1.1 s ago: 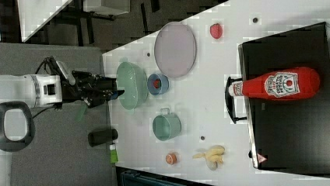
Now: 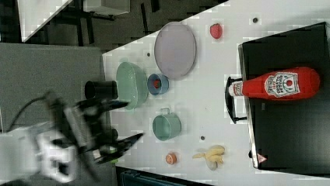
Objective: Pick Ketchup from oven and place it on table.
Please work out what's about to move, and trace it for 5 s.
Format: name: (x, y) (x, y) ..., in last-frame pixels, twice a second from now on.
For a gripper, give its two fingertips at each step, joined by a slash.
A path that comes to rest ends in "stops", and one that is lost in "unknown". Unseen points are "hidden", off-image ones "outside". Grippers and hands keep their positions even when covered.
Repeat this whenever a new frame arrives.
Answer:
red plush ketchup bottle: (279, 85) (279, 85) (279, 85) (279, 84) (279, 83) (257, 83) (196, 86) (135, 89) (141, 99) (153, 107) (182, 106)
black robot gripper: (144, 134)/(129, 103) (205, 126)/(195, 91) (265, 118)/(261, 79) (279, 111)/(277, 73) (279, 104)/(276, 68) (259, 99)/(253, 66) (203, 100)/(192, 69) (148, 101)/(130, 73) (151, 107)/(136, 86) (161, 113)/(149, 97) (188, 113)/(178, 95)

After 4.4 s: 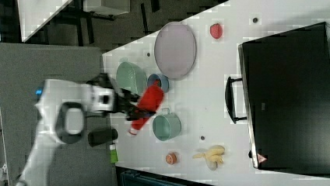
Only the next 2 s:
red plush ketchup bottle: (147, 107) (176, 106) (203, 106) (201, 108) (201, 108)
black robot gripper: (156, 113)/(143, 98) (183, 113)/(172, 96) (206, 113)/(197, 94) (179, 115)/(171, 96) (118, 106)/(104, 83)

